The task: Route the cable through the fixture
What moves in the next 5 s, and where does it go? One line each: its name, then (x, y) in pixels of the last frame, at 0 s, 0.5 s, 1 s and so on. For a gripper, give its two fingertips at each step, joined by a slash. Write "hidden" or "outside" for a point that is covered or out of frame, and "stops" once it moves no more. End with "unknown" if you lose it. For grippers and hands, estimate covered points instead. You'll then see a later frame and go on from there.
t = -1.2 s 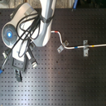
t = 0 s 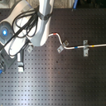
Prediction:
robot's right gripper: (28, 43)/(29, 42) (28, 43)/(29, 42) (28, 44)/(29, 44) (29, 46)/(30, 46) (35, 47)/(36, 47) (36, 47)/(37, 47) (33, 45)/(33, 44) (32, 44)/(33, 44) (32, 42)/(33, 42) (32, 42)/(33, 42) (31, 41)/(32, 41)

